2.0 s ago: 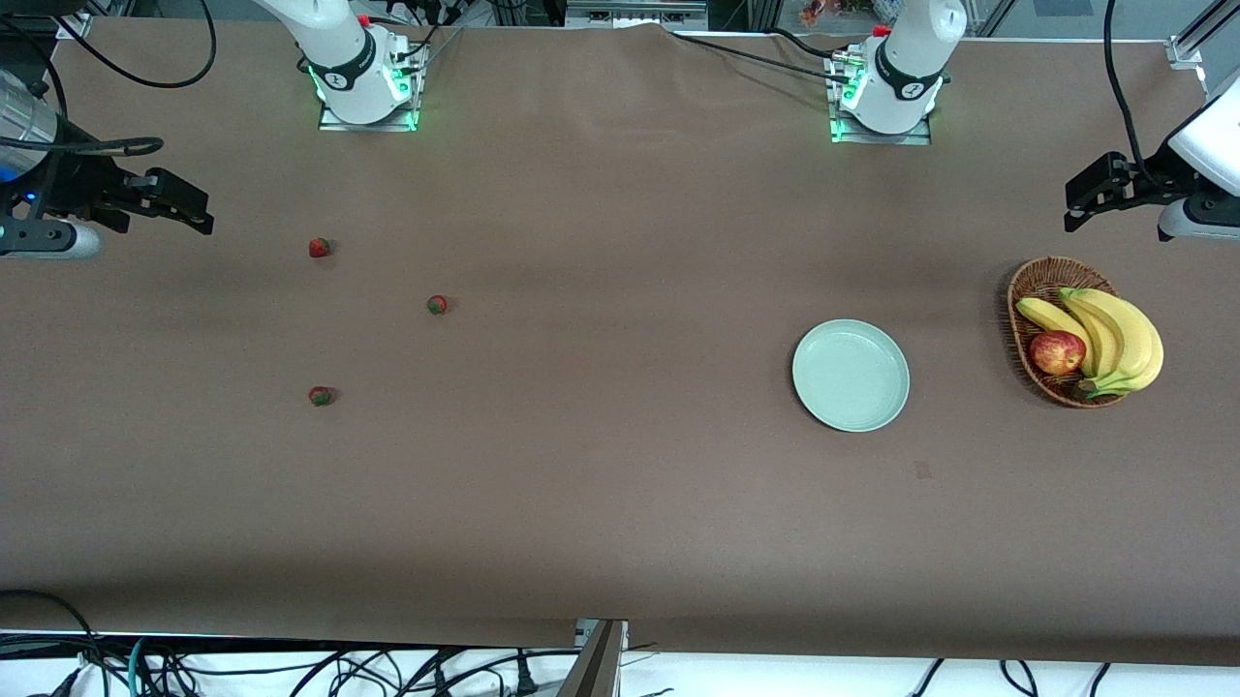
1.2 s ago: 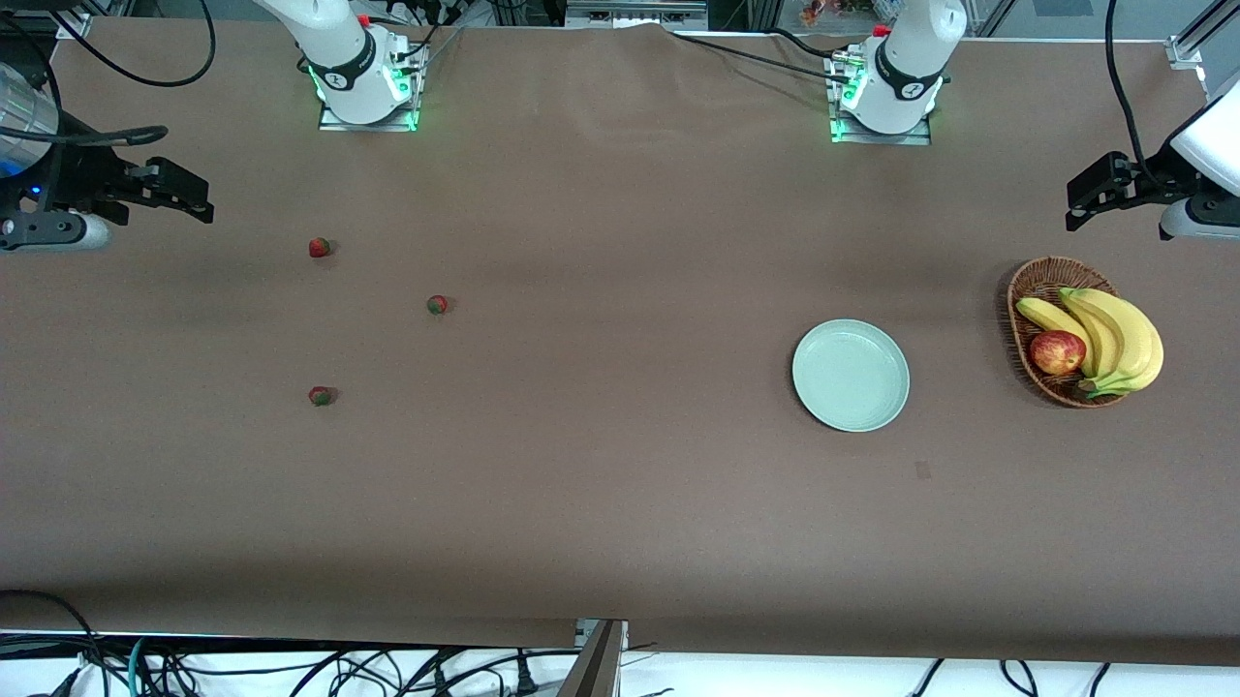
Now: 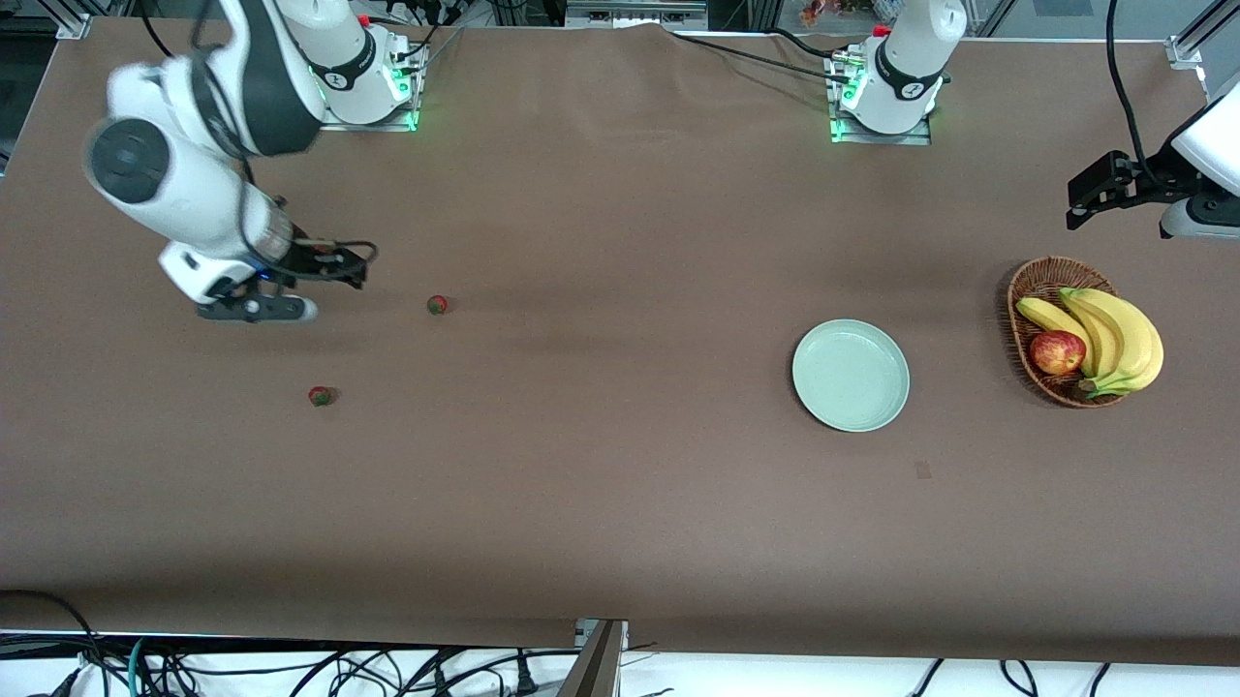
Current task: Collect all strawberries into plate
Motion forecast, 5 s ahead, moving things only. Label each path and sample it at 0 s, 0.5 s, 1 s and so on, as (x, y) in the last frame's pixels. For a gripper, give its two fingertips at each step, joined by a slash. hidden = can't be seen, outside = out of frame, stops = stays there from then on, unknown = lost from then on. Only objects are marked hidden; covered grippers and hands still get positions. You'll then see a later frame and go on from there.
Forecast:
red strawberry: (438, 304) (438, 304) (438, 304) (438, 304) hidden hidden hidden (701, 306) stops
robot's left gripper: (1071, 223)/(1158, 231) (1071, 222)/(1157, 230) (1071, 222)/(1158, 230) (1071, 222)/(1157, 230) (1070, 222)/(1156, 230) (1070, 221)/(1156, 228) (1071, 221)/(1157, 228) (1072, 221)/(1158, 228) (1072, 221)/(1158, 228) (1014, 228)/(1095, 242) (808, 271)/(870, 290)
robot's right gripper: (298, 285)/(358, 286) (382, 316)/(432, 321) (405, 303)/(452, 309) (418, 303)/(447, 307) (449, 306)/(464, 309) (611, 280)/(626, 286) (686, 302)/(700, 307) (679, 302)/(713, 316) (540, 301)/(593, 321) (369, 341)/(428, 345) (280, 375)/(335, 369)

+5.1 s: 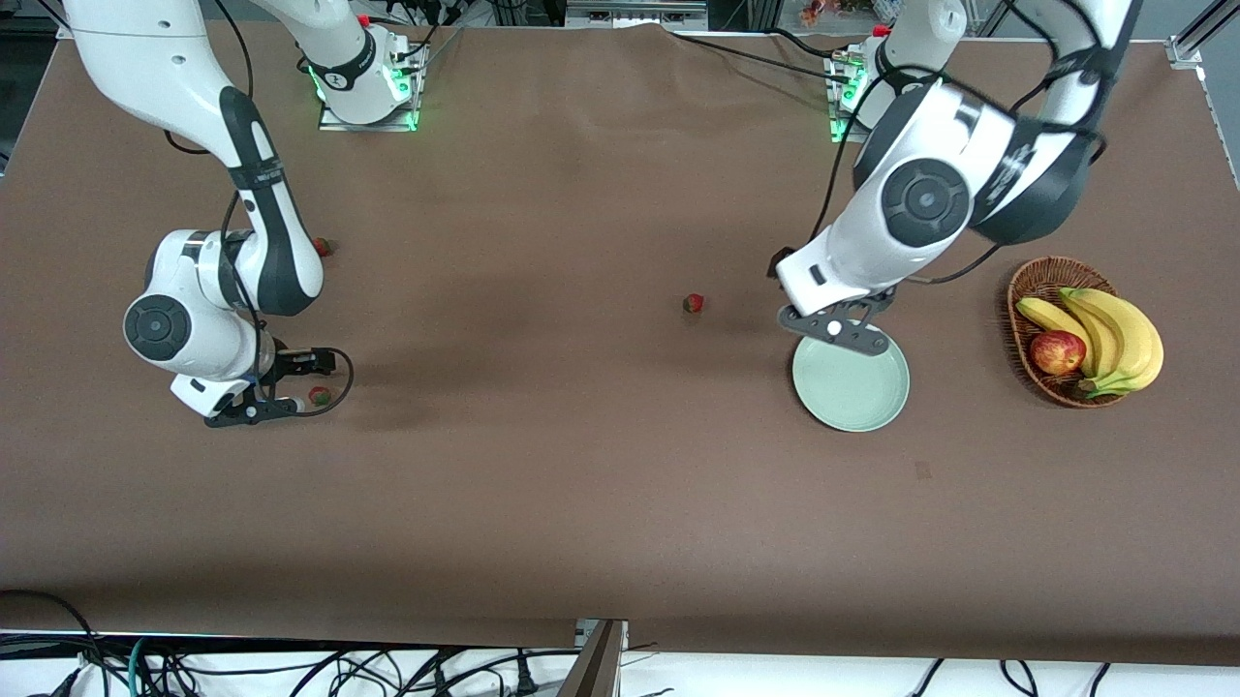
red strawberry: (694, 304) (694, 304) hidden hidden hidden hidden hidden (868, 389) stops
red strawberry: (322, 395) (322, 395) (322, 395) (322, 395) hidden hidden hidden hidden hidden (705, 342) (700, 344)
robot's left gripper: (787, 281)/(848, 300) (697, 302)/(747, 319) (673, 295)/(719, 310) (678, 297)/(707, 307) (732, 301)/(748, 309) (836, 354)/(846, 370) (844, 350)/(861, 391) (884, 317)/(914, 367) (815, 289)/(863, 326) (795, 285)/(846, 317) (760, 297)/(810, 327)
robot's right gripper: (271, 377)/(325, 369) (291, 387)/(335, 380) (304, 398)/(334, 392) (313, 400)/(331, 397) (384, 368)/(402, 366) (542, 340)/(560, 342) (694, 329)/(711, 333) (724, 331)/(741, 334) (707, 337)/(724, 341) (665, 335)/(709, 345) (519, 347)/(574, 356)

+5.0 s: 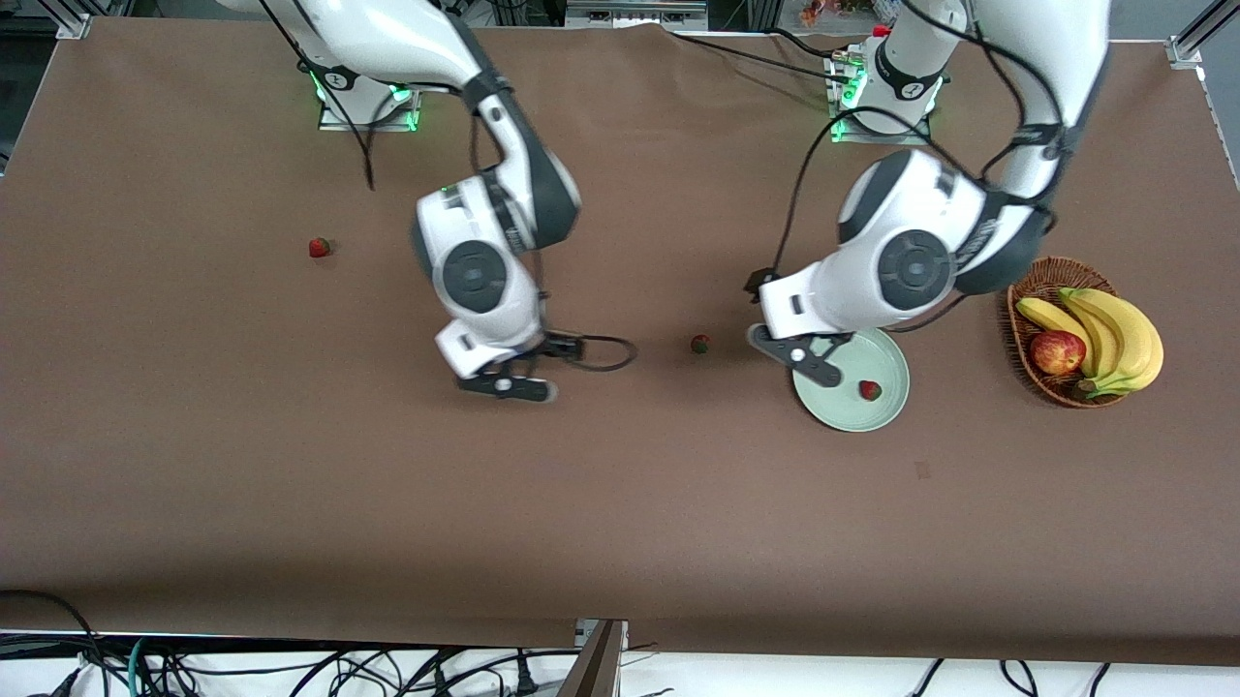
red strawberry: (699, 345) hidden hidden hidden hidden hidden hidden (842, 366) (817, 349) stops
robot's left gripper: (754, 298)/(804, 329) (689, 330)/(732, 359) (677, 324)/(718, 353) (685, 330)/(712, 351) (700, 347)/(714, 357) (805, 339)/(818, 354) (866, 350)/(874, 367) (868, 346)/(880, 382) (883, 325)/(907, 378) (874, 313)/(911, 357) (813, 296)/(860, 327)
robot's right gripper: (509, 347)/(564, 356) (355, 314)/(409, 313) (289, 272)/(338, 270) (290, 252)/(335, 253) (307, 253)/(324, 254) (306, 257)/(322, 257) (369, 289)/(386, 289) (557, 312)/(575, 315) (723, 338)/(739, 342) (727, 343)/(742, 346) (680, 350)/(699, 353)

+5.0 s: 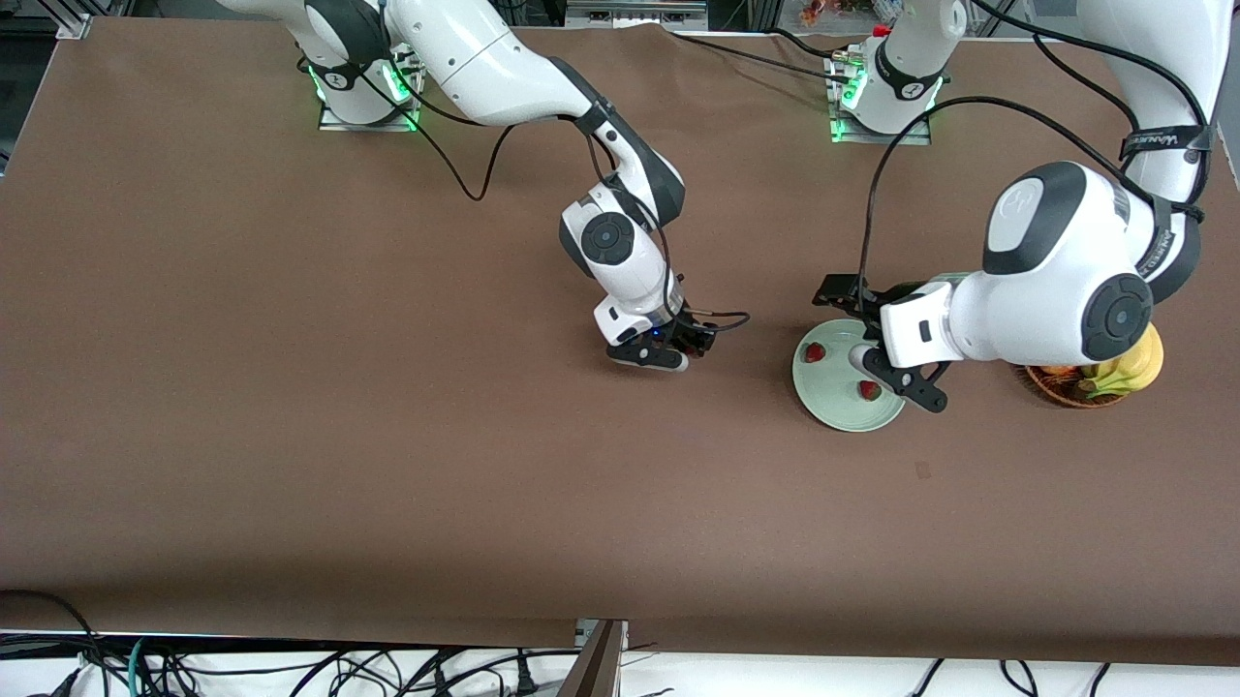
robot's left gripper: (816, 297)/(863, 329) (772, 288)/(822, 315) (762, 293)/(813, 320) (679, 316)/(725, 343) (659, 327)/(705, 351) (666, 335)/(710, 360) (676, 342)/(702, 360) (687, 354)/(702, 364) (730, 351)/(748, 363) (805, 365)/(817, 382) (864, 360)/(872, 381)
robot's right gripper: (683, 349)/(700, 352) (629, 342)/(678, 352) (471, 320)/(535, 324) (302, 233)/(375, 235) (233, 198)/(306, 196) (196, 224)/(268, 223) (180, 226)/(257, 226) stops

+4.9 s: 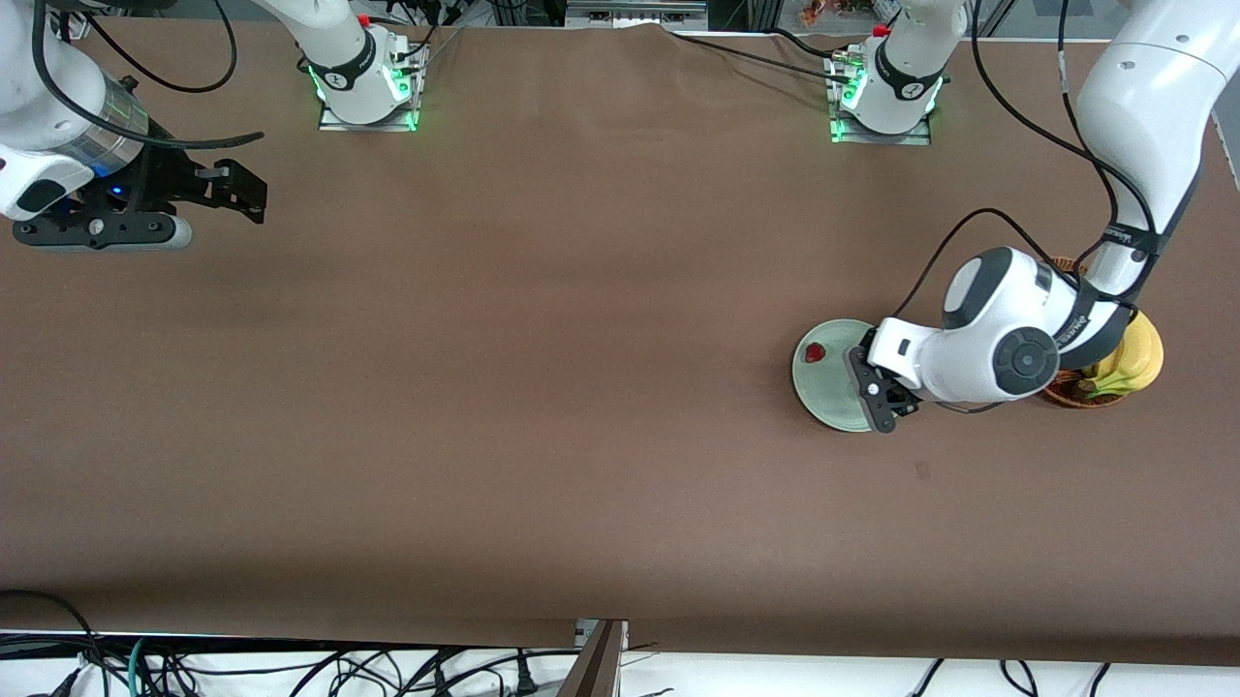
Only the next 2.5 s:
robot's left gripper: (859, 362)/(866, 382) (850, 345)/(866, 391) (876, 309)/(909, 359) (914, 285)/(983, 303) (998, 298)/(1077, 298) (1025, 261)/(1104, 252)

